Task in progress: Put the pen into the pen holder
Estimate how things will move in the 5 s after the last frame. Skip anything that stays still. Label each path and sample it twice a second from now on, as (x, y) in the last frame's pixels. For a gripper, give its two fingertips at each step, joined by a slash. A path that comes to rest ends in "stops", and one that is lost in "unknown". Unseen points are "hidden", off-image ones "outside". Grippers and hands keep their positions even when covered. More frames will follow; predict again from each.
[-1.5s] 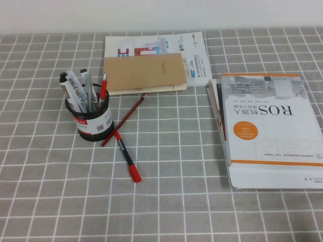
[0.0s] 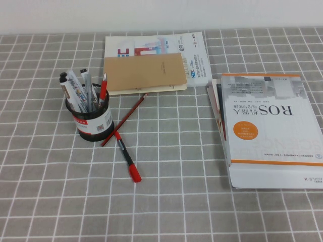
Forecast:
red and black pen: (128, 157) (128, 157) (128, 157) (128, 157) (128, 157) (133, 160) (141, 165) (134, 150) (104, 103) (73, 56) (77, 66)
robot's right gripper: outside outside (215, 151)/(215, 151) (142, 141)/(144, 140) (127, 160)/(138, 152) (130, 167)/(140, 160) (133, 167)/(136, 165) (160, 175)/(163, 173) (92, 68)/(95, 67) (74, 72)/(78, 70) (82, 81)/(85, 79)

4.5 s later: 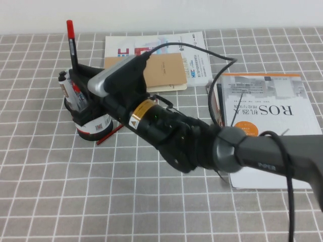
red and black pen: (73, 56) (77, 66) (95, 95) hidden (95, 95) stops
robot's right gripper: (74, 72)/(78, 70) (82, 81)/(85, 79) (82, 88)/(92, 81) (96, 79)/(96, 79) (176, 132)/(176, 132) (246, 159)/(246, 159) outside outside outside stops

